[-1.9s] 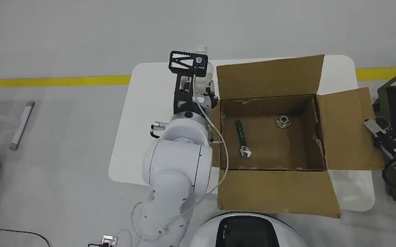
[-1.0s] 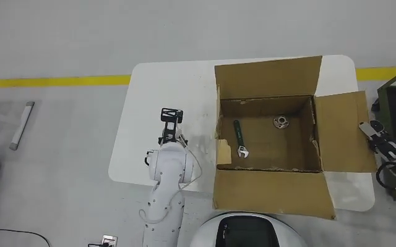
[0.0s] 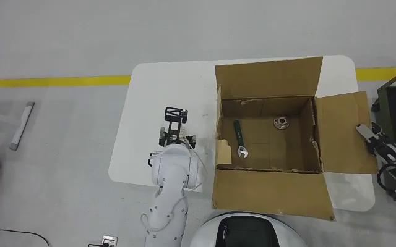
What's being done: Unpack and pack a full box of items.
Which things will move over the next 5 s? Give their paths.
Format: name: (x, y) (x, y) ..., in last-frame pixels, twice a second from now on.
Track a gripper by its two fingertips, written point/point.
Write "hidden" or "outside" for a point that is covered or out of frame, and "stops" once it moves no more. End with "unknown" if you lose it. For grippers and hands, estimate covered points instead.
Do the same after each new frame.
robot's left gripper: (158, 133)/(196, 138) (163, 97)/(215, 107) (178, 105)/(223, 118) (167, 115)/(208, 124) (170, 105)/(216, 113) (145, 97)/(191, 100) (130, 100)/(173, 98) stops
robot's right gripper: (357, 124)/(359, 125) (356, 126)/(356, 126) (354, 127)/(354, 128) (352, 129)/(352, 129) (392, 108)/outside (290, 133)/(322, 115) (282, 135)/(314, 118) (266, 141)/(298, 119) (243, 136)/(276, 120) (242, 137)/(275, 121) (227, 139)/(262, 125)

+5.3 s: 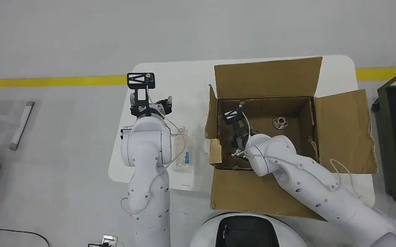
green-handled adjustable wrench: (240, 140) (240, 140) (239, 140) (237, 140) (256, 124) (289, 113) (322, 107) (332, 107) (393, 102) (355, 164) (346, 165)
robot's right gripper: (227, 140)/(250, 131) (232, 140)/(249, 133) (231, 140)/(246, 133) (239, 136)/(239, 136) (247, 125)/(248, 124) (293, 104)/(294, 104) (317, 104)/(317, 104) (321, 101)/(321, 101) outside (381, 153)/(382, 153) (340, 161)/(349, 162)

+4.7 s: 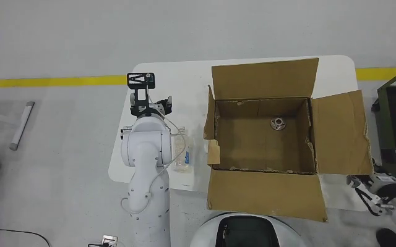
green-handled adjustable wrench: (355, 164) (339, 166) (339, 166) (339, 166) hidden hidden hidden hidden hidden hidden hidden
robot's right gripper: (357, 160)/(358, 160) (332, 162)/(351, 162) outside (293, 109)/(293, 109) (275, 121)/(275, 121) (279, 119)/(279, 119) (270, 124)/(286, 115) (268, 127)/(285, 117) (258, 134)/(274, 124) (265, 128)/(285, 116) (263, 129)/(279, 120)

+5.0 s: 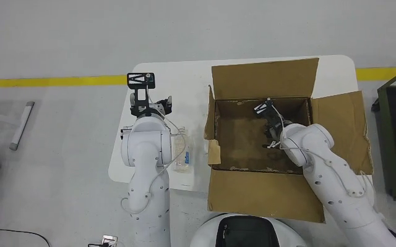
robot's left gripper: (130, 100)/(173, 98) (130, 100)/(173, 98) (130, 100)/(173, 98) (130, 100)/(173, 98) (130, 100)/(173, 98) (130, 100)/(173, 98) (130, 100)/(173, 98) (137, 106)/(178, 109) (141, 129)/(177, 141) (157, 141)/(189, 155) (160, 151)/(192, 161)
robot's right gripper: (263, 129)/(279, 120) (268, 124)/(271, 122) (305, 101)/(309, 99) outside (362, 157)/(367, 158) (344, 157)/(362, 159) (378, 119)/outside outside (395, 106)/(395, 107) (380, 106)/(382, 107) (376, 108)/(380, 109)

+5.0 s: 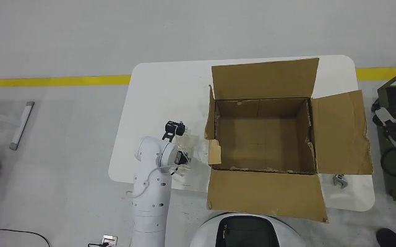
clear plastic bottle: (182, 151) (180, 149) (171, 131) (166, 97) (170, 69) (190, 75) (171, 96) (170, 103) (203, 116) (219, 128) (226, 135)
open cardboard box: (266, 136) (266, 136) (261, 136) (248, 134) (238, 133) stops
robot's left gripper: (160, 151)/(192, 161) (166, 153)/(184, 158) (161, 141)/(178, 144) (151, 109)/(170, 111) (162, 82)/(183, 84) (181, 88)/(202, 93) (164, 107)/(183, 110) (162, 113)/(180, 116) (190, 113)/(209, 120) (208, 139)/(226, 146) (212, 141)/(230, 149)
robot's right gripper: (376, 108)/(380, 109) (369, 107)/(373, 110) (343, 115)/(352, 119) (316, 112)/(316, 112) (309, 111)/(310, 111) (309, 111)/(310, 111) (312, 113)/(312, 113) (310, 114)/(310, 114) (319, 108)/(334, 112) (336, 110)/(359, 116) (338, 112)/(361, 119)

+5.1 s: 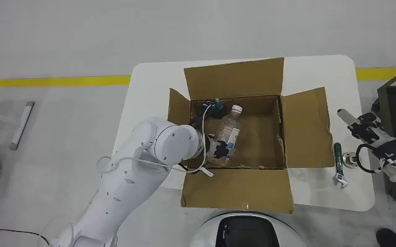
clear plastic bottle: (227, 136) (228, 132) (229, 136) (230, 141) (230, 145) stops
robot's left gripper: (216, 144)/(234, 152) (218, 144)/(236, 146) (214, 146)/(233, 147) (204, 141)/(243, 145) (193, 105)/(239, 110) (178, 99)/(223, 100) stops
robot's right gripper: (338, 111)/(361, 118) (338, 111)/(361, 118) (336, 114)/(358, 120) (340, 124)/(373, 133) (321, 153)/(367, 149) (317, 157)/(362, 152) (321, 157)/(355, 156) (324, 164)/(352, 163) (322, 163)/(348, 163) (316, 163)/(353, 162) (310, 162)/(345, 159)

